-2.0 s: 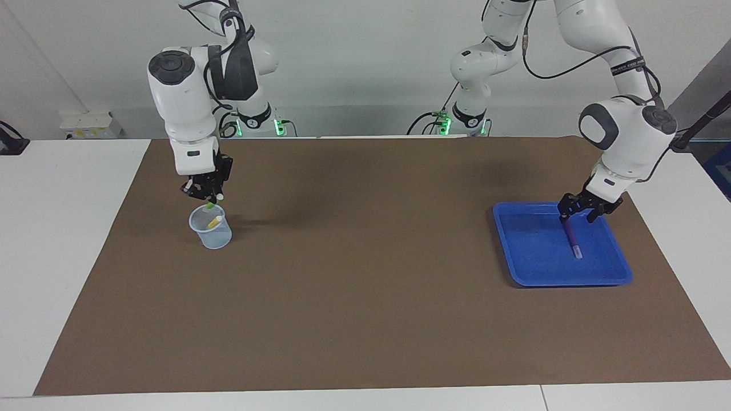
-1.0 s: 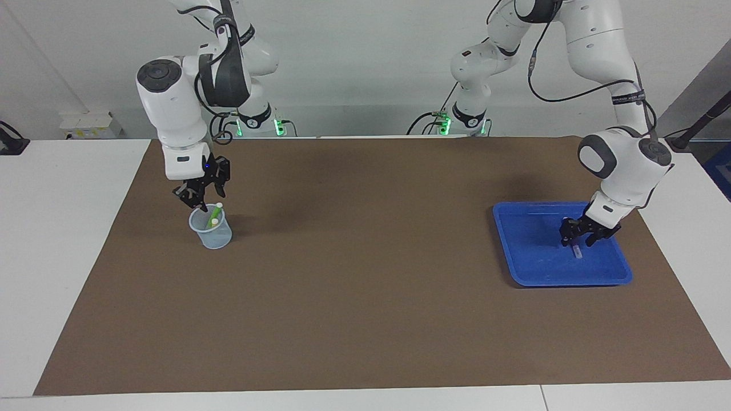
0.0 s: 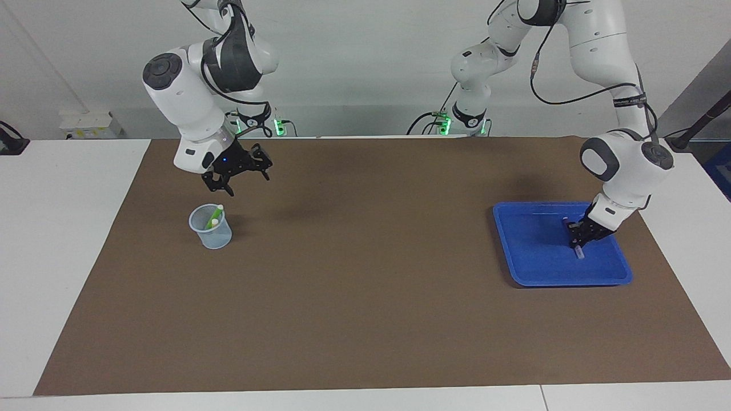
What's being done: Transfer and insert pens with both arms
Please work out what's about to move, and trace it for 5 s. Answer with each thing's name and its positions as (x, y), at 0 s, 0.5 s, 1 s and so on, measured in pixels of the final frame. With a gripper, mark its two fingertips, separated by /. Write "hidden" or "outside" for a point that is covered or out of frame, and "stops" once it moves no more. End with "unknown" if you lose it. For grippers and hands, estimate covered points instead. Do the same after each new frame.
purple pen: (573, 237) (574, 236) (572, 229) (559, 218) (541, 208) (504, 194) (466, 169) (448, 157) (443, 154) stops
robot's left gripper: (574, 247)/(580, 247) (574, 246)/(579, 246) (577, 239)/(582, 238) (567, 229)/(569, 226) (551, 216)/(549, 212) (506, 199)/(504, 194) (471, 175)/(469, 170) (456, 163)/(454, 158) (452, 160)/(450, 155) stops
robot's right gripper: (235, 194)/(267, 179) (254, 181)/(285, 174) (269, 173)/(297, 174) (282, 168)/(306, 172) (298, 167)/(321, 174) (311, 171)/(330, 177) (358, 167)/(375, 171) (394, 159)/(411, 161) (417, 141)/(437, 139) (421, 143)/(438, 142) (428, 150)/(443, 149)

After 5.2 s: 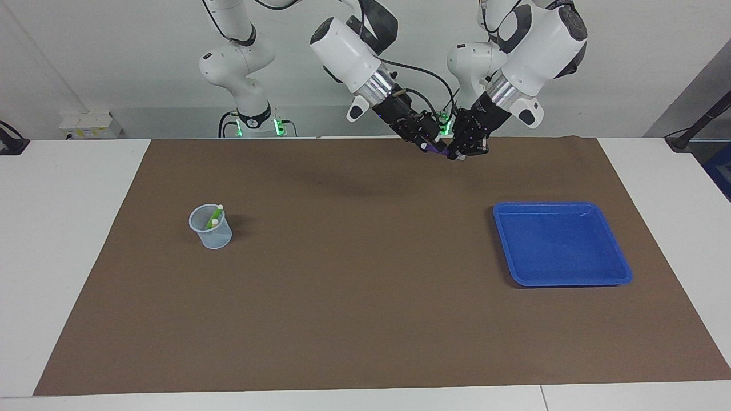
purple pen: (443, 152) (446, 152) (447, 152) (447, 152) (425, 159) (354, 170) (273, 167) (222, 177) (209, 199) (210, 209) (216, 219)
robot's left gripper: (451, 158)/(449, 153) (452, 157)/(450, 153) (454, 157)/(451, 152) (456, 161)/(450, 147) (462, 163)/(451, 138) (487, 156)/(493, 138) (511, 151)/(533, 142) (544, 145)/(575, 143) (560, 154)/(594, 151) (560, 156)/(595, 154) (549, 161)/(586, 162)
robot's right gripper: (430, 151)/(444, 149) (434, 152)/(441, 152) (435, 153)/(439, 153) (435, 154)/(439, 153) (421, 162)/(426, 161) (357, 177)/(363, 176) (276, 174)/(282, 171) (227, 183)/(233, 178) (215, 203)/(220, 198) (213, 210)/(218, 205) (209, 215)/(228, 198)

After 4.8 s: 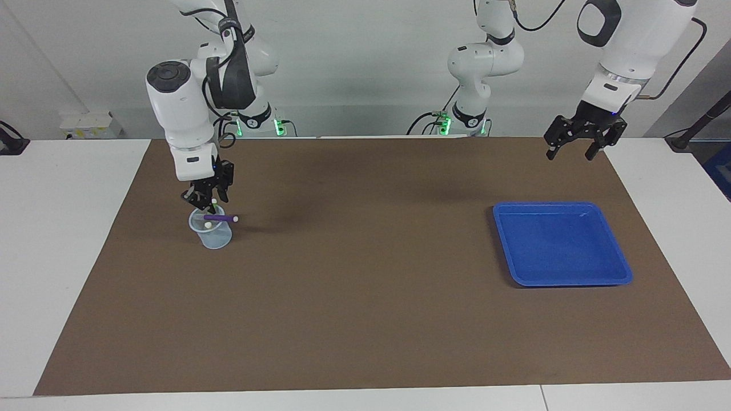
robot's left gripper: (552, 157)/(588, 157) (552, 168)/(589, 169) (551, 173)/(590, 174) (550, 167)/(588, 168) (556, 159)/(595, 159) stops
robot's right gripper: (214, 213)/(225, 203) (203, 212)/(229, 189) (210, 196)/(241, 176) (199, 166)/(237, 154) (206, 154)/(245, 145) (204, 161)/(244, 153) (196, 170)/(237, 163) (191, 169)/(232, 166) (191, 169)/(232, 166) (187, 154)/(229, 150) (169, 153)/(210, 151)

